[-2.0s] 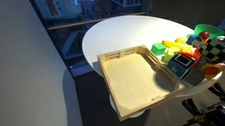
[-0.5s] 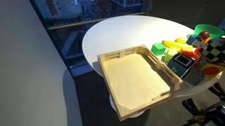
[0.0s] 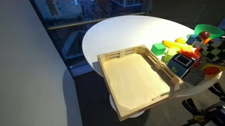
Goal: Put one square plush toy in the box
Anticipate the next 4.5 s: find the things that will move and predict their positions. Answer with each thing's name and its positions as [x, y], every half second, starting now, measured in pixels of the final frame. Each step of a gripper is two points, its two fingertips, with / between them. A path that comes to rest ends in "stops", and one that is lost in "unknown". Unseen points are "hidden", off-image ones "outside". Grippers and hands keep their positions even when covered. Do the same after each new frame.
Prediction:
black and white checkered plush cube: [216, 50] [210, 50] [205, 49] [197, 51] [177, 61] [157, 70] [146, 76] stops
black robot gripper: outside outside outside [207, 57]/[202, 45] [199, 57]/[197, 44] [192, 57]/[192, 44] [192, 53]/[194, 40] [203, 41]/[207, 34] [211, 33]/[216, 29] outside

